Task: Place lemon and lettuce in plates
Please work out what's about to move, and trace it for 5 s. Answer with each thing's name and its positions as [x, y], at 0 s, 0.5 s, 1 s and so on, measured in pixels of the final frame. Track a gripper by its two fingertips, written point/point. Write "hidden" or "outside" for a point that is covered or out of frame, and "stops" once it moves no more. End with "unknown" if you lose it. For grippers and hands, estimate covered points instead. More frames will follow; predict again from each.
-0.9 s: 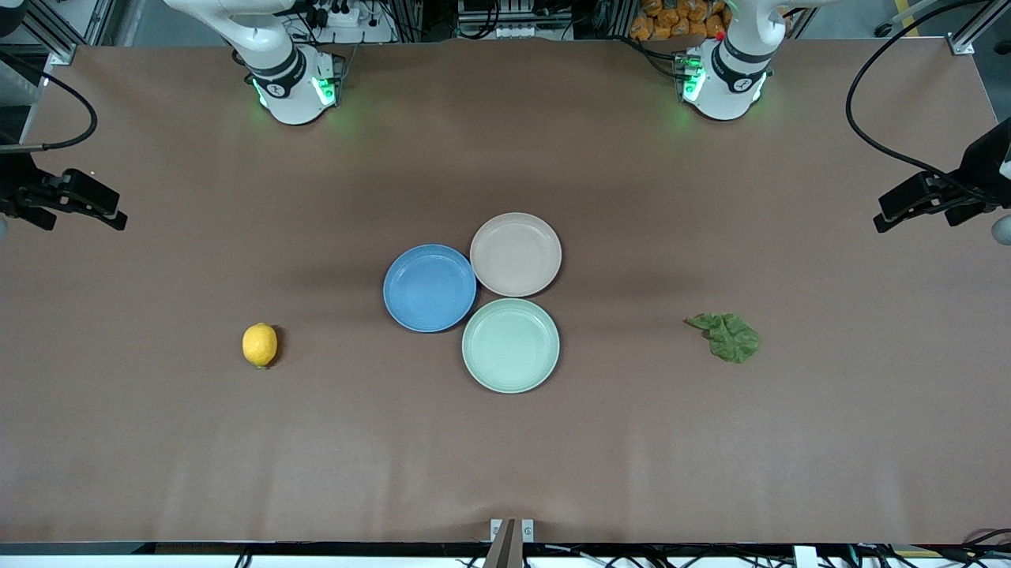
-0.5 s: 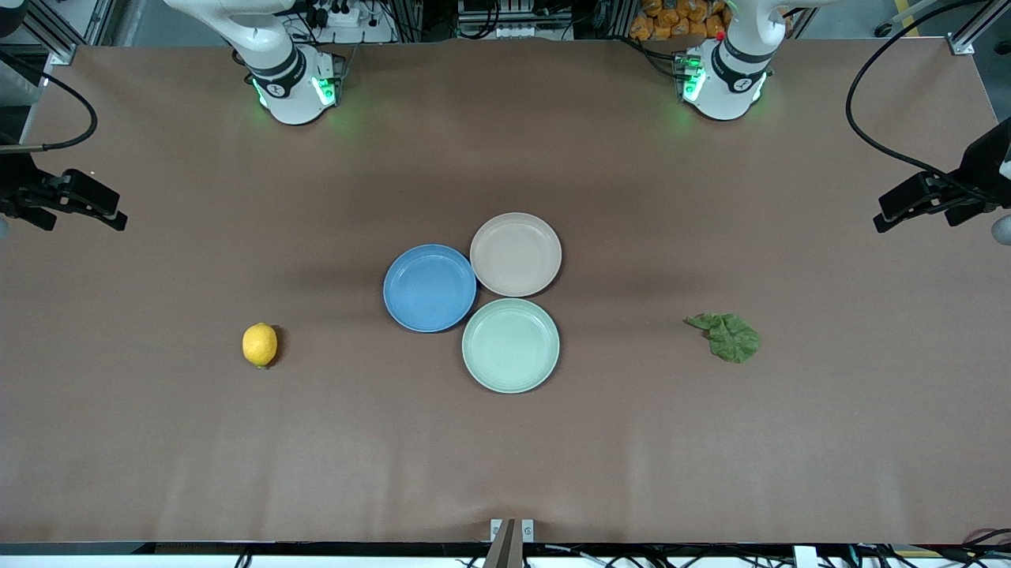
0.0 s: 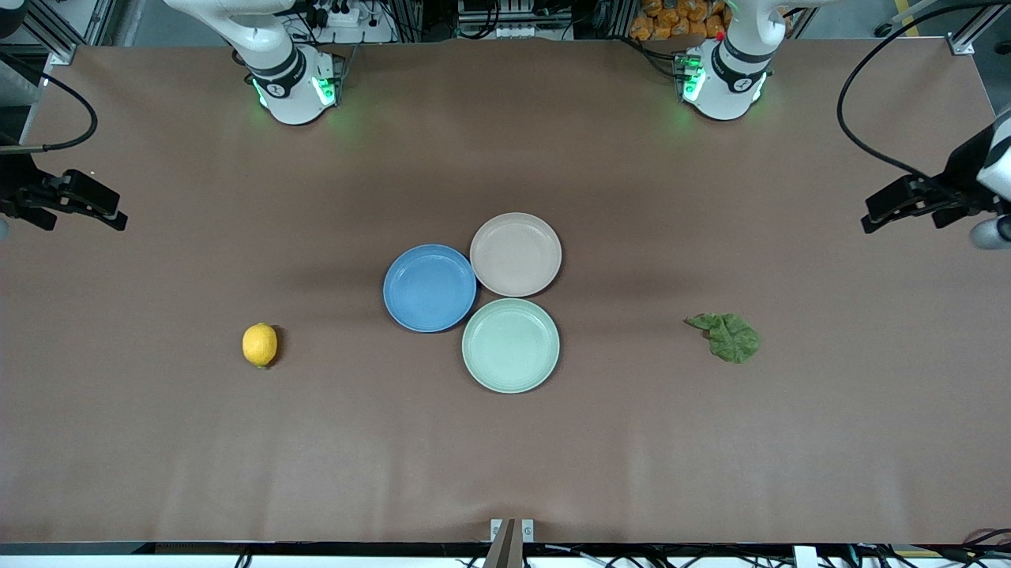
yellow lemon: [259, 344] [259, 344] [259, 344] [259, 344] [259, 344] [259, 344] [259, 344] [265, 344] [283, 344] [302, 344] [340, 334]
green lettuce leaf: [727, 336] [727, 336] [727, 336] [727, 336] [727, 336] [727, 334] [728, 333] [711, 319] [660, 283] [610, 246] [563, 225]
robot's left gripper: [864, 229]/[928, 224] [811, 269]/[868, 265] [764, 320]/[812, 316] [734, 333]/[778, 331] [717, 339]/[758, 337] [713, 339]/[753, 336] [715, 338]/[741, 336] [728, 340]/[729, 340] [718, 330]/[719, 330] [639, 266]/[640, 265] [565, 232]/[566, 232]
robot's right gripper: [57, 224]/[122, 225] [59, 225]/[124, 225] [69, 229]/[132, 229] [124, 255]/[180, 255] [191, 298]/[239, 297] [217, 316]/[261, 315] [230, 328]/[272, 328] [238, 335]/[276, 335] [247, 341]/[274, 341] [261, 341]/[287, 344] [331, 327]/[358, 333]

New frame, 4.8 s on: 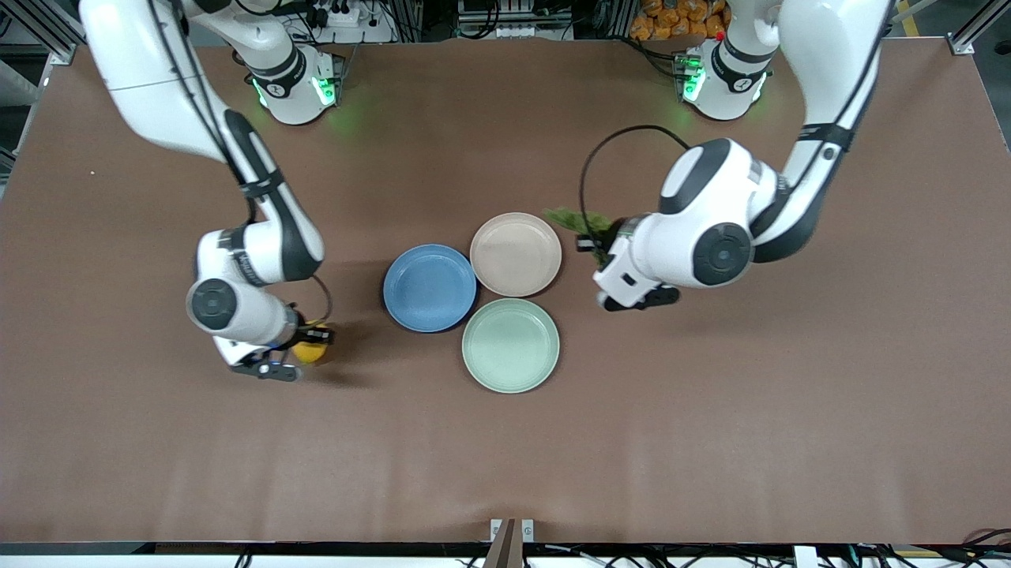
yellow lemon: [311, 344] [372, 323] [419, 303] [435, 293] stops
green lettuce leaf: [583, 227] [541, 223] [518, 229] [516, 239] [516, 246] stops
robot's left gripper: [590, 237]/[591, 237] [542, 232]/[543, 232] [526, 239]/[527, 239] [521, 245]/[522, 245] [516, 250]/[525, 248] [523, 277]/[559, 266] [601, 306]/[644, 298] [697, 327]/[746, 321] [813, 305]/[872, 296] [875, 257]/[940, 243] [872, 246]/[936, 232]
robot's right gripper: [298, 335]/[324, 339] [364, 314]/[391, 320] [412, 288]/[439, 295] [421, 280]/[449, 289] [403, 290]/[443, 304] [358, 290]/[405, 307] [269, 281]/[324, 296] [158, 265]/[218, 279] [87, 267]/[152, 276] [54, 255]/[120, 264] [30, 234]/[96, 241]

